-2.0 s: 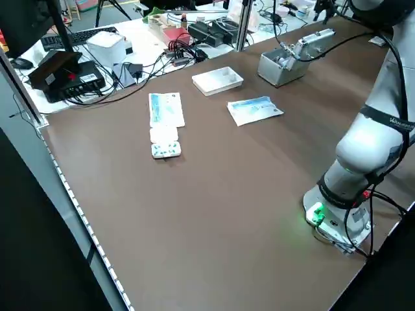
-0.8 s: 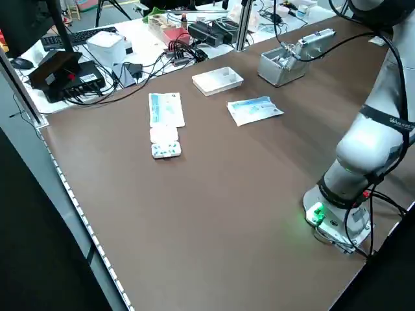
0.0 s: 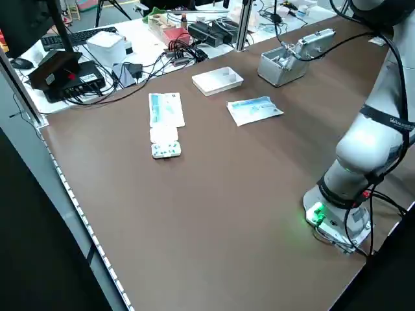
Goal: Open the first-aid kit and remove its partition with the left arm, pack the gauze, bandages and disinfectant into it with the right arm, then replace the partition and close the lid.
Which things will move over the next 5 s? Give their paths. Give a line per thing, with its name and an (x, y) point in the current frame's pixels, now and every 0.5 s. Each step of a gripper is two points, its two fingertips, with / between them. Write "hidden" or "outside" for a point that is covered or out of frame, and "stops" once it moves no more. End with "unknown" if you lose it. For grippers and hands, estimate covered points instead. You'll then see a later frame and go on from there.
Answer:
small white packet: (377, 41) (377, 41) (375, 39) (370, 35) (352, 26) (331, 16) (313, 22) (297, 38) hidden hidden hidden
left gripper: outside outside outside outside outside outside outside outside outside (216, 35)/(233, 31) (213, 60)/(229, 55)
right gripper: outside outside (372, 38)/(377, 41) (369, 34)/(372, 36) (353, 25)/(356, 27) (334, 15)/(336, 17) (316, 20)/(319, 22) (298, 32)/(301, 35) (288, 39)/(293, 42) (284, 42)/(291, 45) outside

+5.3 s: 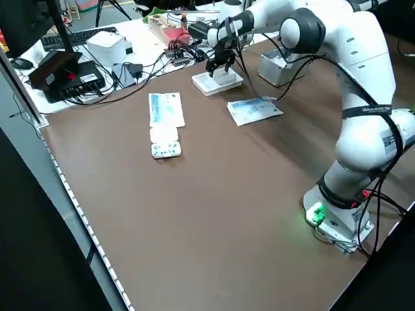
white plastic partition tray: (217, 80) (217, 80) (217, 80) (217, 78) (217, 74) (227, 49) (242, 43) (258, 42) (275, 41) (279, 43) (281, 45)
left gripper: (211, 77)/(226, 72) (213, 81)/(224, 77) (214, 86)/(221, 83) (214, 83)/(218, 81) (214, 78)/(216, 78) (225, 52)/(227, 52) (241, 46)/(243, 45) (258, 45)/(260, 45) (275, 45)/(277, 44) (279, 46)/(281, 46) (281, 49)/(283, 49)

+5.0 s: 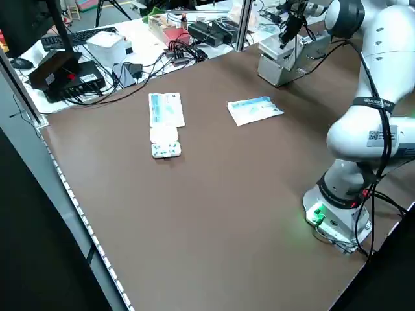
white plastic partition tray: (281, 45) (282, 49) (283, 51) (284, 53) (285, 55) (285, 55) (285, 56) (285, 56) (284, 58) stops
left gripper: (281, 49)/(283, 49) (283, 52)/(285, 51) (284, 54)/(286, 53) (285, 56)/(287, 55) (286, 58)/(288, 57) (287, 59)/(289, 58) (287, 59)/(289, 58) (286, 60)/(288, 59) (286, 61)/(288, 60) (285, 61)/(288, 60) (284, 58)/(288, 57)

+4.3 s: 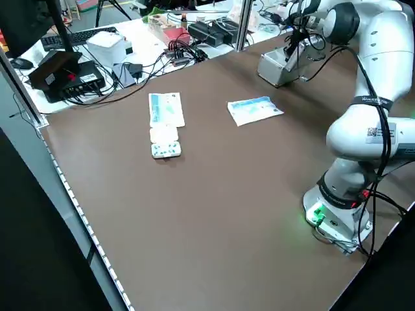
silver first-aid kit lid: (311, 48) (311, 48) (311, 48) (311, 48) (311, 48) (311, 48) (310, 48) (302, 49) (293, 51) (289, 52) (289, 52)
left gripper: (285, 62)/(287, 61) (284, 59)/(288, 58) (283, 57)/(289, 55) (296, 45)/(301, 44) (311, 32)/(314, 32) (316, 39)/(320, 38) (317, 49)/(321, 48) (305, 39)/(311, 37) (293, 28)/(300, 26) (287, 23)/(295, 19) outside

